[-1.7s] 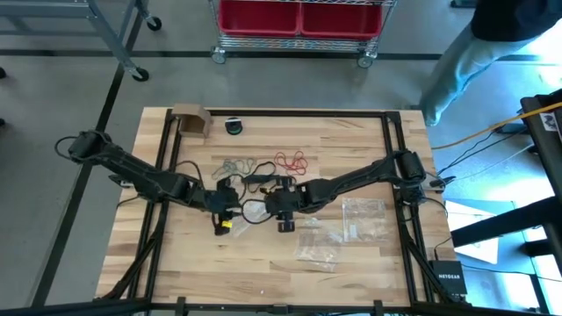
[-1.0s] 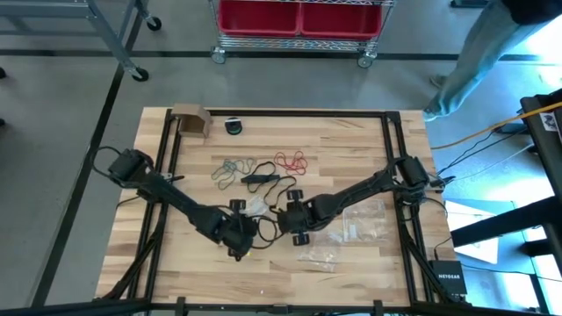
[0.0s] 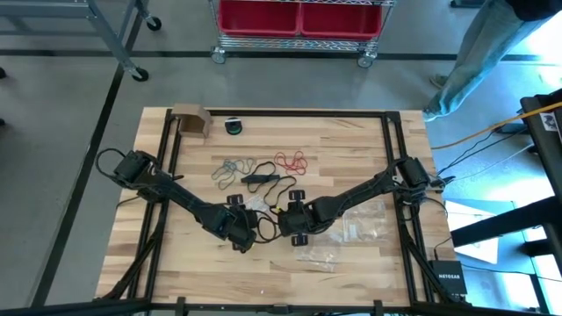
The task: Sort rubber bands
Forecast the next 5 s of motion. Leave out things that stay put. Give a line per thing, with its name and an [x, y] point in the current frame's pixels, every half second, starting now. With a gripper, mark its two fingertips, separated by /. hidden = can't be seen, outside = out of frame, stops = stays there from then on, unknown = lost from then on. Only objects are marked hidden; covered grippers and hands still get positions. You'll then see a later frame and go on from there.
clear plastic bag: [252, 214] [252, 211] [251, 209] [253, 204] [255, 202] [255, 200] [255, 198] stops
robot's left gripper: [248, 214]/[249, 224] [248, 218]/[248, 219] [253, 217]/[253, 217] [259, 215]/[259, 215] [260, 212]/[260, 212] stops
robot's right gripper: [288, 223]/[288, 213] [288, 223]/[288, 213] [270, 236]/[268, 225] [266, 227]/[263, 217] [264, 223]/[262, 213] [267, 220]/[264, 210] [266, 222]/[263, 211] [265, 219]/[263, 209] [265, 220]/[263, 210] [263, 211]/[261, 202] [264, 212]/[261, 205]

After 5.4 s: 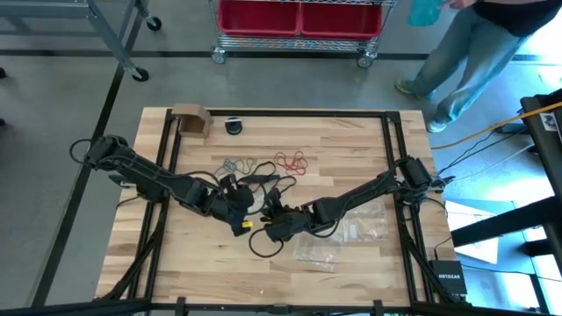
robot's left gripper: [252, 204]/[252, 204] [253, 192]/[253, 192] [255, 180]/[255, 180] [244, 196]/[244, 196] [247, 200]/[247, 200] [247, 200]/[247, 200] [242, 204]/[242, 204] [241, 207]/[241, 207] stops
robot's right gripper: [262, 211]/[262, 211] [262, 218]/[262, 218] [253, 204]/[253, 204] [257, 227]/[257, 227] [256, 227]/[256, 224] [266, 222]/[265, 210] [287, 190]/[286, 180] [287, 187]/[285, 177] [281, 199]/[274, 184] [280, 199]/[273, 185] [281, 197]/[280, 193]

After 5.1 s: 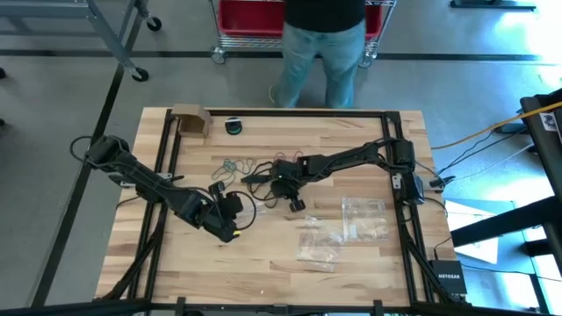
clear plastic bag: [249, 209] [251, 211] [252, 211] [252, 212] [252, 212] [253, 213] [254, 214] [255, 215] [256, 213] [258, 206] [262, 199]
black band loop: [280, 190] [283, 204] hidden hidden hidden hidden hidden hidden hidden hidden hidden
robot's left gripper: [240, 208]/[240, 208] [242, 209]/[242, 209] [245, 211]/[245, 211] [246, 211]/[246, 211] [246, 211]/[246, 211] [246, 211]/[246, 211] [249, 213]/[249, 213] [252, 213]/[252, 213] [254, 214]/[254, 214] [254, 211]/[254, 211] [258, 209]/[258, 209]
robot's right gripper: [282, 197]/[282, 196] [294, 214]/[294, 214] [292, 210]/[292, 209] [295, 220]/[294, 208] [294, 222]/[293, 219] [291, 216]/[291, 216] [263, 210]/[263, 210] [249, 211]/[249, 211] [249, 209]/[249, 209] [254, 214]/[254, 214] [257, 208]/[257, 208]

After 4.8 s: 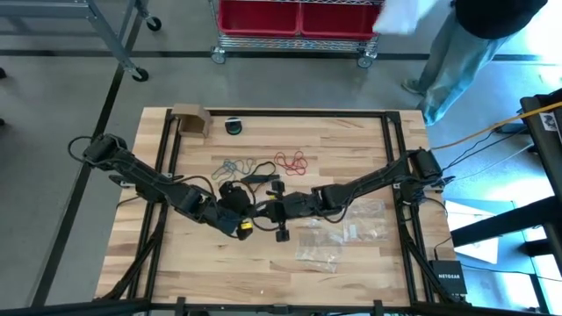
clear plastic bag: [261, 201] [264, 197] [259, 200] [258, 202] [258, 205] [258, 205] [258, 208] [255, 205] [242, 204] stops
black adapter with looped cord: [261, 177] [261, 177] [261, 177] [261, 177] [261, 177] [261, 177] [261, 177] [261, 177] [261, 177] [270, 180] [274, 185]
robot's left gripper: [256, 208]/[256, 208] [260, 211]/[260, 211] [260, 215]/[260, 215] [257, 218]/[257, 218] [255, 217]/[255, 217] [251, 215]/[251, 215] [249, 218]/[249, 218] [245, 216]/[245, 216] [232, 206]/[232, 206] stops
robot's right gripper: [257, 212]/[257, 212] [259, 201]/[259, 201] [251, 207]/[251, 207] [251, 216]/[252, 211] [256, 226]/[256, 214] [266, 223]/[267, 211] [275, 212]/[274, 199] [275, 203]/[274, 191] [273, 184]/[273, 173] [287, 189]/[286, 188] [308, 223]/[308, 221]

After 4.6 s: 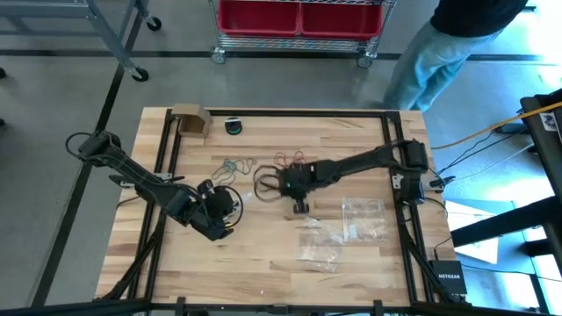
clear plastic bag: [239, 204] [241, 205] [243, 206] [244, 206] [246, 203] [247, 203] [249, 207] [250, 209] [254, 196] stops
black adapter with looped cord: [272, 181] [275, 186] [278, 191] [278, 191] [278, 191] [278, 191] [278, 191] [278, 191] [278, 191] [278, 191] hidden
robot's left gripper: [233, 206]/[233, 206] [235, 208]/[235, 208] [237, 212]/[237, 212] [237, 211]/[237, 211] [240, 205]/[240, 205] [245, 203]/[245, 203] [251, 206]/[251, 206] stops
robot's right gripper: [291, 197]/[291, 196] [314, 223]/[314, 220] [299, 215]/[303, 201] [295, 218]/[298, 208] [294, 210]/[294, 210] [263, 208]/[263, 208] [248, 206]/[248, 206] [243, 208]/[243, 208] [250, 207]/[250, 207] [256, 201]/[256, 201] [253, 199]/[253, 199]

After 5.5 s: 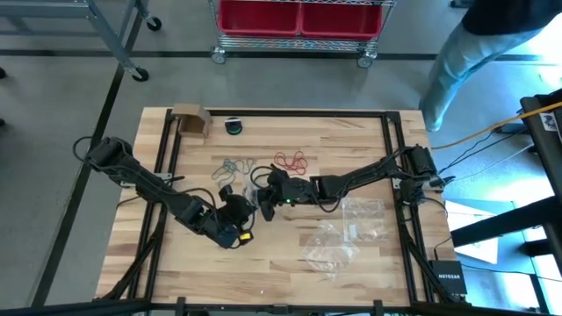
robot's right gripper: [253, 192]/[253, 192] [252, 193]/[253, 191] [251, 200]/[255, 193] [253, 201]/[257, 194] [255, 199]/[258, 191] [256, 200]/[258, 186] [273, 198]/[274, 184] [283, 213]/[283, 201] [275, 213]/[276, 201] stops

